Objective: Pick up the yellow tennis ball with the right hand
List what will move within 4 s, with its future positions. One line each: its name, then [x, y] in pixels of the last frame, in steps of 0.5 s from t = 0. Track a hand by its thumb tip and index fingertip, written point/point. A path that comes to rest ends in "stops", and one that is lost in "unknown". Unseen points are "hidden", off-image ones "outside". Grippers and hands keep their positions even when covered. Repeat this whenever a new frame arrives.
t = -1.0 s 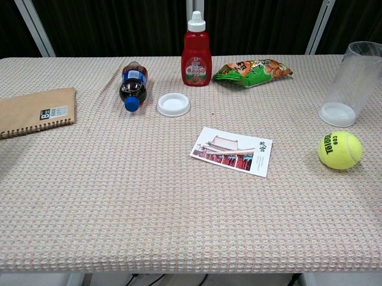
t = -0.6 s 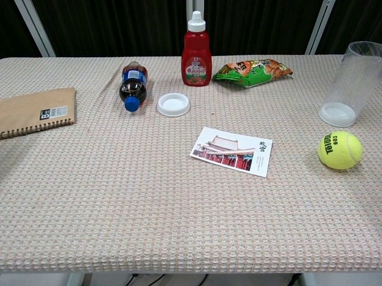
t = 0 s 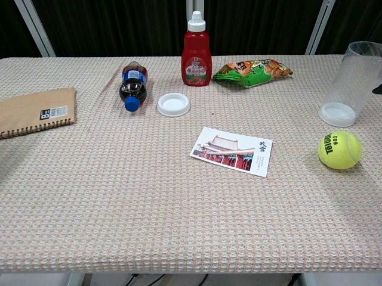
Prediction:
yellow tennis ball: [340, 150] [340, 150] [344, 154] [360, 49] hidden [381, 30] [368, 56] [355, 83] [344, 104]
right robot hand: [381, 146]/[372, 91] [359, 178]/[317, 122] [341, 176]/[314, 144] [350, 77]/[334, 35] outside outside outside outside outside

